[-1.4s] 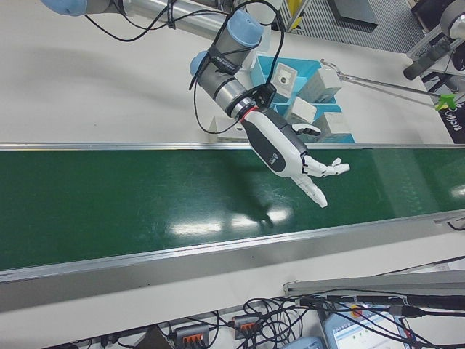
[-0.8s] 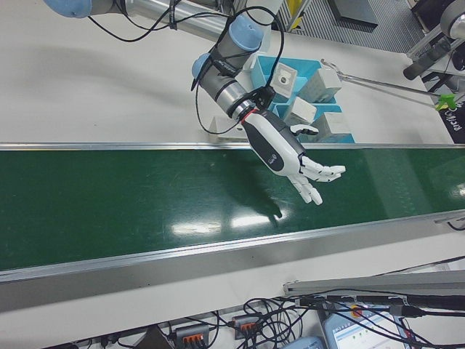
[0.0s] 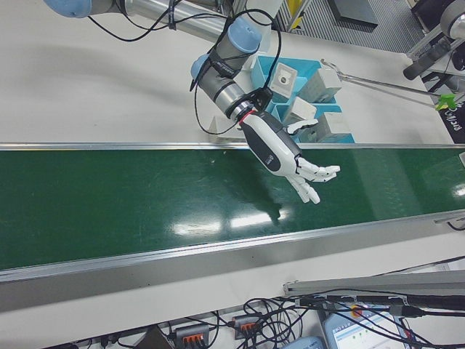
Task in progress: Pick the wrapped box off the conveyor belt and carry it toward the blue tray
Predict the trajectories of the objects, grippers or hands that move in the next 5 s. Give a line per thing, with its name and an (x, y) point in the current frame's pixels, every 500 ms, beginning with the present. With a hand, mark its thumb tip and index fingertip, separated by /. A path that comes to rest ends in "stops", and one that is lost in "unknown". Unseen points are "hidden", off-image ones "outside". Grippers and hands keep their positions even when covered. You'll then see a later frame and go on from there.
plastic-wrapped beige box: (464, 159) (462, 160) (460, 161) (458, 161) (456, 161) (454, 160) (451, 159) (449, 158) (446, 156) (443, 156) (439, 156)
white five-fingered robot hand: (318, 121)/(339, 168) (322, 118)/(338, 156) (327, 114)/(337, 144) (332, 111)/(336, 132) (283, 103)/(283, 128) (233, 95)/(228, 124) (206, 100)/(199, 134) (187, 111)/(178, 150) (168, 121)/(157, 165) (171, 122)/(161, 166) (176, 122)/(168, 165)

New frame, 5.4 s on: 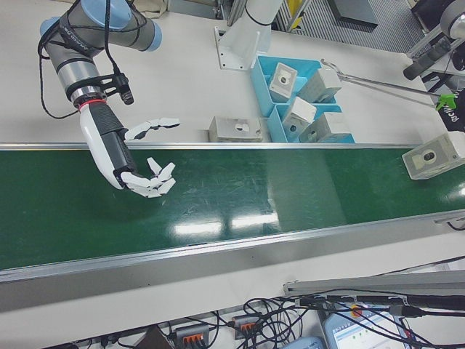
plastic-wrapped beige box: (436, 156) (431, 156) (427, 156) (421, 156) (414, 156) (408, 156) (401, 156) (393, 156) (386, 156) (378, 156) (370, 156)
metal reacher tool with green handle: (389, 85) (389, 85) (389, 85) (389, 85) (389, 85) (389, 85) (389, 85) (389, 85) (389, 85) (393, 82) (400, 76)
white five-fingered robot hand: (179, 122)/(173, 164) (190, 116)/(186, 160) (201, 111)/(198, 157) (219, 110)/(217, 152) (241, 117)/(241, 156) (252, 122)/(260, 174) (264, 122)/(276, 183) (277, 117)/(288, 184) (282, 116)/(294, 182) stops

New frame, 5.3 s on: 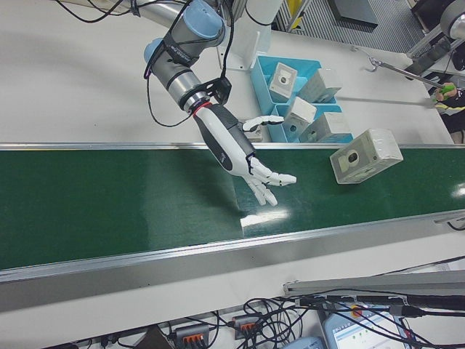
plastic-wrapped beige box: (366, 156) (359, 156) (350, 156) (342, 156) (333, 156) (325, 155) (316, 154) (310, 148) (306, 139) (312, 121) (323, 101)
white box with round hole: (325, 131) (326, 131) (333, 115) (343, 87) (350, 65) (335, 70) (320, 75) (313, 77) stops
white box with round hole: (298, 119) (298, 119) (298, 119) (298, 119) (298, 119) (298, 119) (298, 119) (297, 118) (295, 117) (305, 99) (319, 73)
metal reacher tool with green handle: (403, 73) (398, 104) (397, 106) (400, 87) (402, 72) (397, 78) (392, 85) (384, 98) (374, 116) (377, 102) (386, 74)
white five-fingered robot hand: (283, 119)/(296, 179) (282, 120)/(295, 179) (282, 120)/(294, 179) (281, 120)/(294, 179) (282, 121)/(295, 179) (291, 122)/(305, 178) (299, 124)/(314, 176) (299, 122)/(317, 169) (293, 118)/(313, 155) (301, 102)/(320, 137) (316, 81)/(332, 117)
human hand: (444, 85)/(438, 95) (443, 99)/(440, 110) (444, 100)/(441, 111) (445, 91)/(441, 103) (447, 84)/(441, 96) (446, 85)/(441, 97) (444, 86)/(440, 98) (440, 97)/(436, 108) (434, 117)/(429, 128) (438, 105)/(432, 116) (446, 79)/(441, 90)

